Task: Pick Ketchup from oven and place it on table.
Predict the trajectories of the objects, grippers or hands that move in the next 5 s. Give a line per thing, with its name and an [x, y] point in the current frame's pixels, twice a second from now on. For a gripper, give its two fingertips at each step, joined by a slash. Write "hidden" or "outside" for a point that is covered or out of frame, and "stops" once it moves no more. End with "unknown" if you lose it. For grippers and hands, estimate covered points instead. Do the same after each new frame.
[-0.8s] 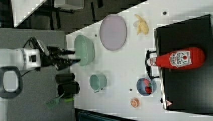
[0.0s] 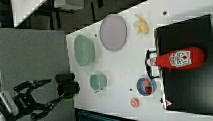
red plush ketchup bottle: [178, 59] [178, 59] [178, 59] [178, 60] [178, 61] [179, 62] [181, 61] [148, 56] [103, 50] [102, 53] [108, 58]
black two-finger gripper: [51, 80]/[63, 96] [100, 69]/[108, 89] [136, 62]/[142, 84] [159, 56]/[163, 80] [180, 51]/[182, 75] [180, 54]/[182, 72] [181, 53]/[182, 70] [147, 47]/[153, 64] [102, 41]/[113, 56] [100, 45]/[111, 59] [107, 51]/[117, 63]

